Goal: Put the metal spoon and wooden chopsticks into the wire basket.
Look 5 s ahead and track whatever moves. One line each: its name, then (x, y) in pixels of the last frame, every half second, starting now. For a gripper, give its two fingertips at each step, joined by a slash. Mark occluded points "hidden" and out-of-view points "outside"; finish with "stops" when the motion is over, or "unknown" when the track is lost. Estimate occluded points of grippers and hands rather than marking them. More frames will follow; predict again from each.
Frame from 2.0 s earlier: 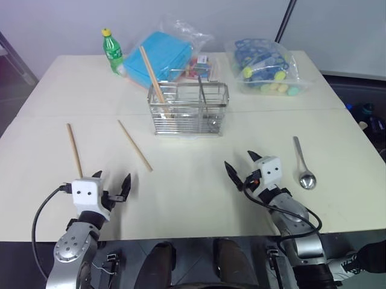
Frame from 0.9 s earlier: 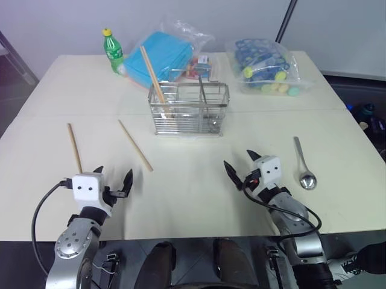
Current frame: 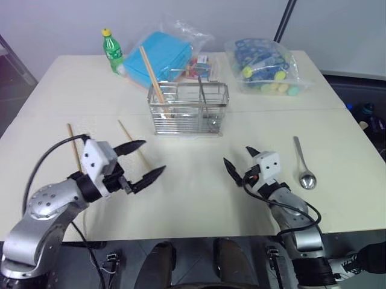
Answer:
metal spoon: (304, 164) hidden (304, 164) (304, 164) (304, 164) (304, 164) (306, 166) (305, 165) (305, 164) (300, 138) (293, 78)
left gripper: (146, 141)/(166, 166) (170, 155)/(184, 182) (179, 147)/(191, 176) (185, 141)/(197, 170) (181, 138)/(197, 167) (177, 136)/(194, 163) (177, 138)/(194, 164) (176, 137)/(194, 162) (175, 138)/(193, 164) (175, 139)/(190, 165) (173, 136)/(186, 162)
right gripper: (223, 157)/(245, 146) (259, 140)/(286, 133) (289, 148)/(320, 134) (287, 160)/(315, 144) (280, 160)/(305, 141) (281, 160)/(306, 142) (294, 162)/(317, 145) (298, 163)/(317, 149) (300, 162)/(308, 156) (297, 139)/(301, 136) (290, 83)/(295, 81)

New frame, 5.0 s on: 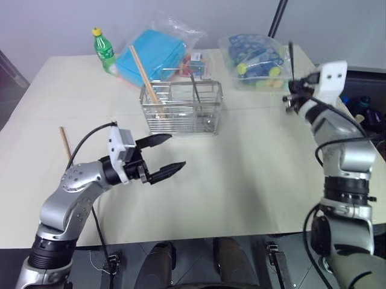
metal spoon: (293, 78) (250, 40) (207, 47) (197, 54) (201, 77) (204, 101) stops
left gripper: (173, 136)/(186, 162) (154, 124)/(173, 147) (141, 123)/(165, 141) (136, 121)/(163, 136) (135, 119)/(162, 134) (133, 117)/(160, 132) (118, 131)/(146, 141) (101, 148)/(131, 152) (67, 156)/(103, 150) (25, 164)/(71, 147) (12, 166)/(57, 146)
right gripper: (290, 83)/(295, 81) (247, 30)/(253, 30) (204, 50)/(210, 50) (195, 58)/(200, 57) (190, 62)/(205, 57) (185, 67)/(210, 57) (204, 93)/(226, 76) (226, 131)/(242, 105) (221, 154)/(231, 124) (213, 164)/(219, 131) (213, 163)/(218, 133)

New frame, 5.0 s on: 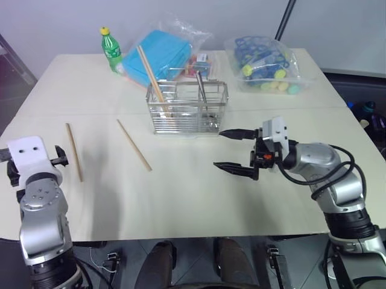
wooden chopstick: (75, 153) (75, 153) (75, 153) (75, 153) (75, 153) (67, 155) (77, 68) (121, 33) (139, 37) (142, 46) (146, 50)
left gripper: (12, 166)/(57, 146) (39, 161)/(77, 145) (48, 165)/(82, 150) (49, 164)/(84, 149) (51, 166)/(85, 148) (65, 158)/(69, 156) (74, 67)/(81, 66) (120, 23)/(126, 24) (138, 26)/(143, 26) (140, 43)/(144, 42) (145, 51)/(148, 50)
right gripper: (213, 163)/(218, 133) (210, 161)/(218, 132) (209, 160)/(217, 132) (209, 160)/(217, 131) (209, 159)/(217, 131) (209, 158)/(217, 130) (216, 152)/(227, 125) (216, 147)/(231, 122) (213, 146)/(229, 122) (209, 147)/(226, 124) (207, 147)/(225, 125)

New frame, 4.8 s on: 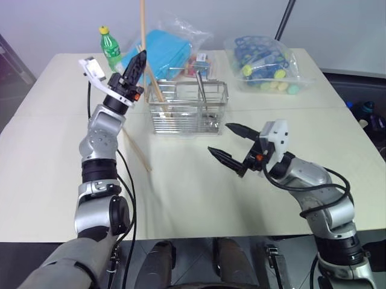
wooden chopstick: (144, 51) (150, 49) (155, 48) (163, 49) (173, 68) (178, 81) stops
left gripper: (143, 51)/(146, 50) (148, 50)/(152, 49) (153, 49)/(158, 48) (161, 51)/(166, 51) (162, 49)/(177, 52) (122, 31)/(148, 30) (88, 54)/(116, 49) (98, 118)/(127, 111) (108, 139)/(138, 126) (112, 145)/(140, 133) (115, 148)/(138, 138)
right gripper: (207, 147)/(225, 125) (206, 146)/(224, 125) (204, 145)/(223, 125) (202, 145)/(222, 126) (201, 145)/(221, 125) (206, 147)/(224, 125) (214, 152)/(230, 126) (221, 158)/(233, 129) (222, 160)/(233, 131) (225, 159)/(236, 130) (229, 158)/(242, 129)

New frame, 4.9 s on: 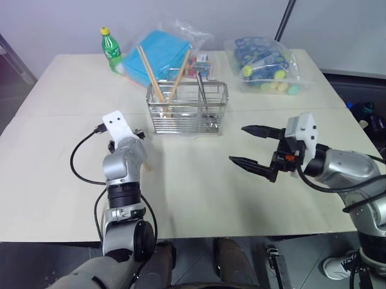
wooden chopstick: (135, 146) (129, 149) (120, 147) (99, 100) (103, 34) (145, 42) (158, 47) (165, 51) (167, 60) (168, 73) (168, 74)
left gripper: (114, 148)/(140, 136) (119, 150)/(131, 144) (117, 146)/(121, 144) (90, 89)/(95, 87) (89, 2)/(94, 2) (140, 10)/(143, 9) (154, 20)/(159, 20) (165, 32)/(169, 32) (162, 38)/(176, 41) (151, 40)/(178, 50) (131, 61)/(158, 76)
right gripper: (229, 157)/(241, 128) (230, 160)/(243, 131) (233, 163)/(244, 135) (235, 159)/(247, 133) (230, 145)/(248, 123) (223, 140)/(244, 121) (222, 140)/(243, 122) (220, 140)/(240, 122) (218, 138)/(238, 120) (219, 139)/(238, 119) (224, 143)/(239, 120)

